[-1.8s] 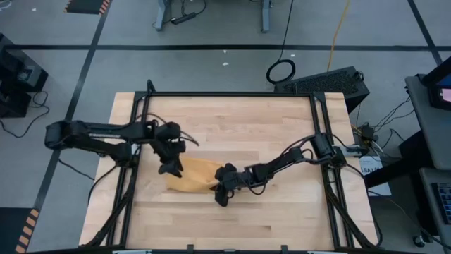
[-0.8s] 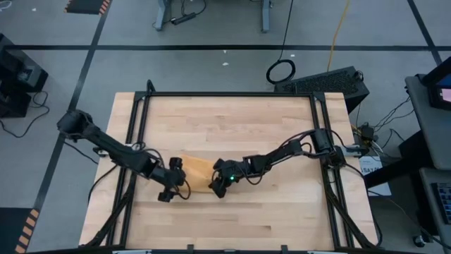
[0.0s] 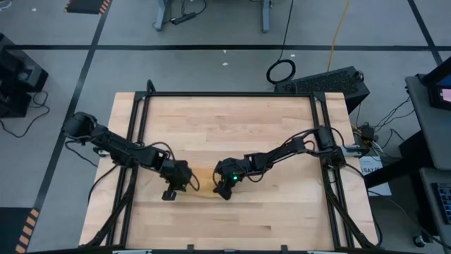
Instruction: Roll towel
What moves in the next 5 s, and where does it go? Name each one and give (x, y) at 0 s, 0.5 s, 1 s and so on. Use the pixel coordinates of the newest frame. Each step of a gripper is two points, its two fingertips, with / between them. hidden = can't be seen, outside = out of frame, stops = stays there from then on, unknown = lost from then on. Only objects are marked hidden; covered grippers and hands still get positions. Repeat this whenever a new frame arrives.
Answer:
robot's left gripper: (185, 189)/(185, 191) (185, 189)/(184, 190) (183, 190)/(183, 191) (182, 190)/(182, 190) (187, 180)/(186, 182) (189, 167)/(190, 168) (185, 177)/(182, 182) (188, 170)/(188, 171) (194, 175)/(194, 176) (194, 173)/(194, 173) (197, 175)/(198, 175)
robot's right gripper: (213, 191)/(214, 189) (221, 193)/(222, 179) (211, 195)/(215, 181) (207, 195)/(209, 190) (212, 192)/(212, 192) (213, 192)/(213, 192) (214, 191)/(214, 191) (215, 191)/(215, 191) (216, 191)/(216, 191) (217, 184)/(217, 184) (202, 183)/(202, 183)

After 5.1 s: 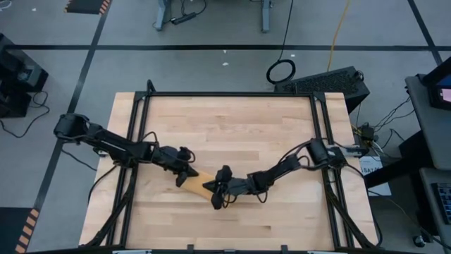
yellow-orange towel: (202, 186) (202, 186) (204, 189) (207, 191) (212, 191) (215, 193) stops
robot's left gripper: (198, 175)/(198, 175) (198, 177)/(198, 177) (200, 186)/(200, 186) (203, 187)/(203, 187) (200, 190)/(200, 191) (197, 197)/(197, 198) (182, 180)/(182, 180) (181, 165)/(181, 166) (182, 159)/(182, 159) (183, 158)/(183, 158) (181, 166)/(181, 166)
robot's right gripper: (203, 184)/(203, 184) (206, 187)/(206, 187) (210, 193)/(210, 193) (215, 191)/(215, 191) (222, 192)/(222, 192) (224, 194)/(224, 194) (250, 175)/(250, 175) (274, 167)/(274, 167) (279, 165)/(279, 165) (271, 171)/(271, 171) (271, 169)/(271, 169)

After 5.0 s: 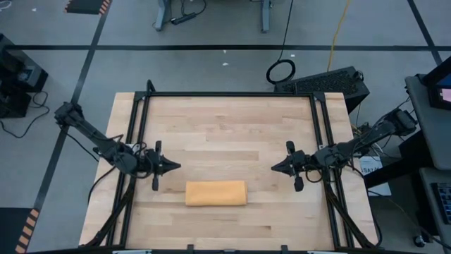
robot's left gripper: (181, 166)/(181, 166) (181, 171)/(181, 171) (177, 174)/(177, 174) (177, 176)/(177, 176) (178, 177)/(178, 177) (182, 168)/(182, 168) (185, 158)/(185, 158) (183, 153)/(183, 153) (184, 154)/(184, 154) (180, 151)/(180, 151) (179, 150)/(179, 150)
robot's right gripper: (271, 169)/(271, 169) (273, 167)/(273, 167) (273, 162)/(273, 162) (277, 169)/(277, 169) (282, 164)/(282, 164) (285, 165)/(285, 165) (284, 160)/(284, 160) (283, 156)/(283, 156) stops

